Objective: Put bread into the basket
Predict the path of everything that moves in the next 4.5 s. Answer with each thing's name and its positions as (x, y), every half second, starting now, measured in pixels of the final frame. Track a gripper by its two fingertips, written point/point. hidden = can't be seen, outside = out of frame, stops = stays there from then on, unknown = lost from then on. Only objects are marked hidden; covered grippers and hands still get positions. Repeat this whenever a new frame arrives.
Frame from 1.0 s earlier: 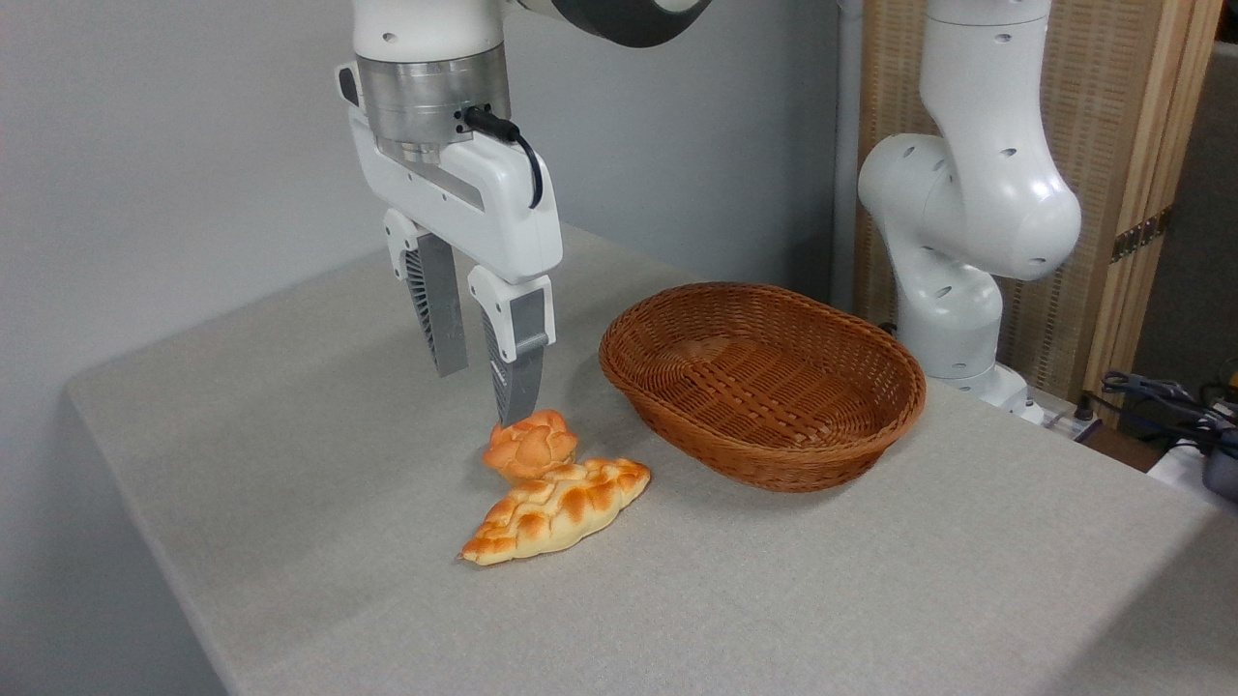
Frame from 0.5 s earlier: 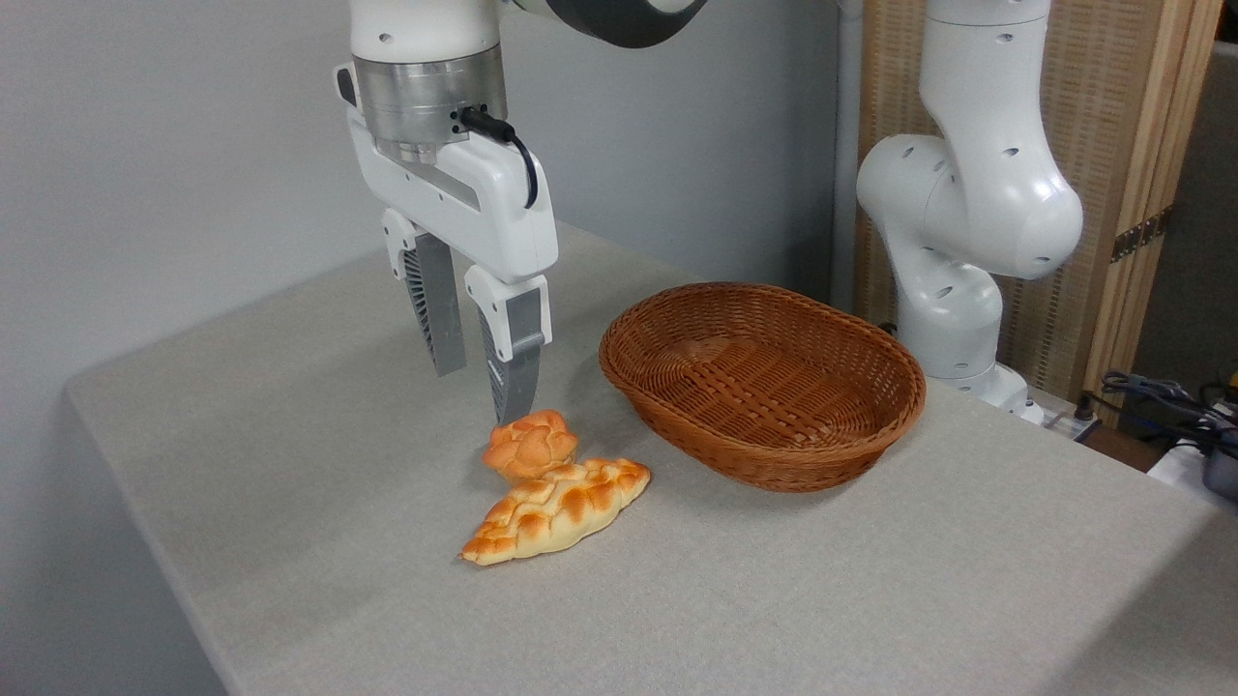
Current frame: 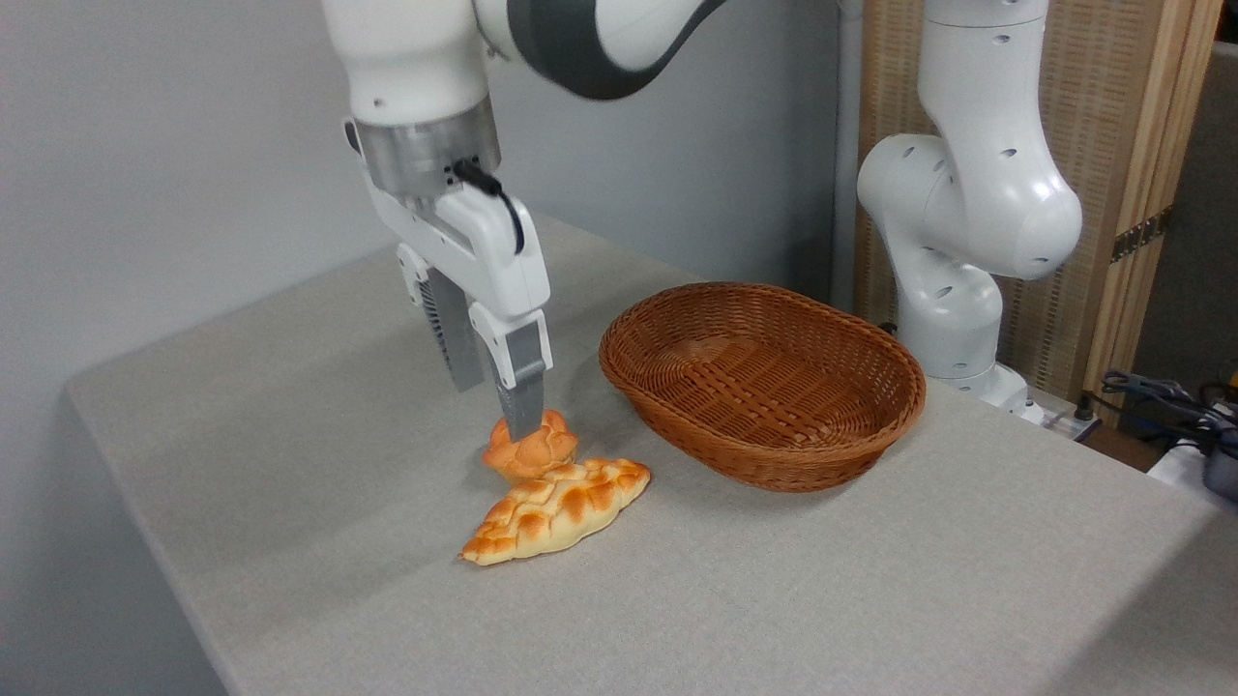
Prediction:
round knotted bread roll: (530, 447) (530, 447) (530, 447) (524, 437) (522, 433) (549, 394) (576, 356) (616, 326) (668, 325) (693, 385)
robot gripper: (468, 387)/(524, 435) (501, 404)/(544, 452) (520, 425)/(544, 464) (522, 433)/(538, 466) (522, 433)/(534, 460) (548, 392)/(561, 419) (573, 351)/(587, 378) (610, 324)/(626, 350) (647, 317)/(666, 345) (615, 319)/(642, 360)

